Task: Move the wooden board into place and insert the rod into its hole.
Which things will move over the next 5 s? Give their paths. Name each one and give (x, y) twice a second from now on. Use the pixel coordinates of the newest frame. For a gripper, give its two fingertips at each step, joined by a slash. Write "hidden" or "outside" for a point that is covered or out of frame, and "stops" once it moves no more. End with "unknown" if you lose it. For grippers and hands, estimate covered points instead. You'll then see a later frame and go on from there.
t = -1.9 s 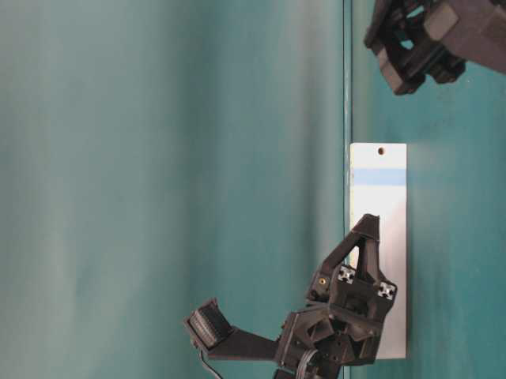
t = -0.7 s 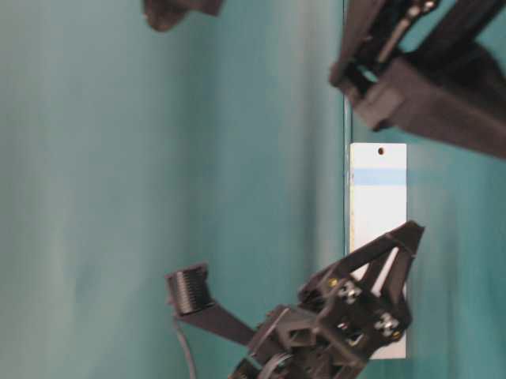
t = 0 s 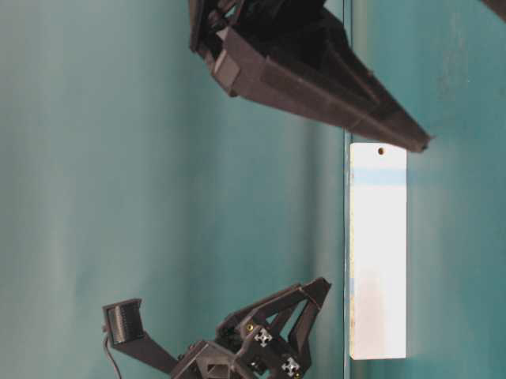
white wooden board with blue tape: (378, 250) (378, 250) (378, 250) (378, 250) (374, 251) (348, 241) (299, 201) (296, 143) (338, 112) (387, 87) (437, 62)
left gripper: (327, 281)/(318, 281) (377, 288)/(343, 287) (405, 277)/(362, 281) (404, 275)/(373, 279) (398, 273)/(380, 276) (372, 266)/(357, 269) (324, 229)/(312, 232) (325, 174)/(312, 180) (369, 119)/(355, 126) (421, 63)/(406, 72) (472, 7)/(457, 18)
right gripper: (425, 146)/(504, 32) (400, 143)/(504, 36) (376, 137)/(485, 37) (372, 138)/(478, 42) (338, 149)/(433, 59) (232, 158)/(295, 86) (156, 131)/(197, 66) (118, 112)/(148, 46) (114, 99)/(141, 32) (115, 87)/(141, 18) (117, 74)/(141, 4)

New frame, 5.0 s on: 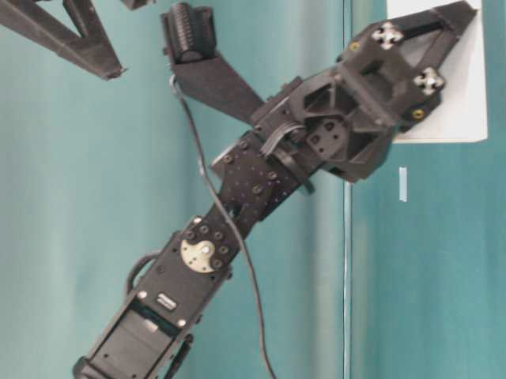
white wooden board with blue tape: (437, 62) (459, 58) (480, 54) stops
left gripper: (473, 7)/(457, 17) outside outside outside (504, 59)/(504, 69) (504, 67)/(502, 83) (504, 63)/(498, 83) (504, 67)/(502, 85) (504, 81)/(504, 95) (504, 97)/(504, 104) (504, 105)/(504, 108)
right gripper: (117, 74)/(141, 4) (122, 72)/(146, 3) (126, 69)/(152, 2) (127, 69)/(152, 2) (128, 68)/(153, 1) (166, 57)/(186, 0) (282, 63)/(281, 54) (504, 71)/(443, 130) outside outside outside

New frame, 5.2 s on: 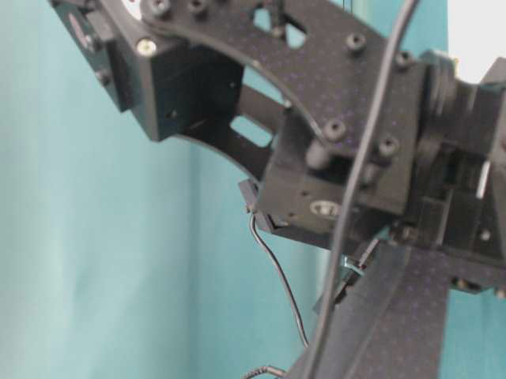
short wooden dowel rod: hidden hidden hidden hidden hidden hidden hidden (176, 157) (204, 113) (249, 63) (272, 52)
left gripper: (504, 107)/(504, 109) (504, 107)/(504, 109) (504, 107)/(504, 109) (504, 107)/(504, 109) (504, 107)/(504, 109) (504, 107)/(504, 109) (504, 107)/(504, 109) (504, 107)/(504, 109) (504, 102)/(504, 106) (504, 85)/(504, 92) (504, 68)/(504, 79)
right gripper: outside outside outside outside outside outside outside (157, 183)/(148, 189) (188, 136)/(179, 143) (236, 84)/(224, 91) (259, 70)/(247, 77)

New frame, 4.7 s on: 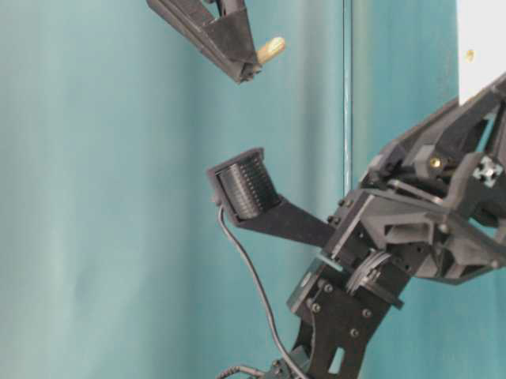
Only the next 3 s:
short wooden dowel rod: (267, 52) (277, 51) (353, 56) (422, 61) (438, 67) (443, 66) (449, 65)
right gripper: (255, 73)/(242, 80) (263, 68)/(252, 75) (340, 71)/(328, 78) (411, 76)/(397, 83) (427, 81)/(412, 90) (433, 79)/(418, 87) (438, 77)/(423, 85)

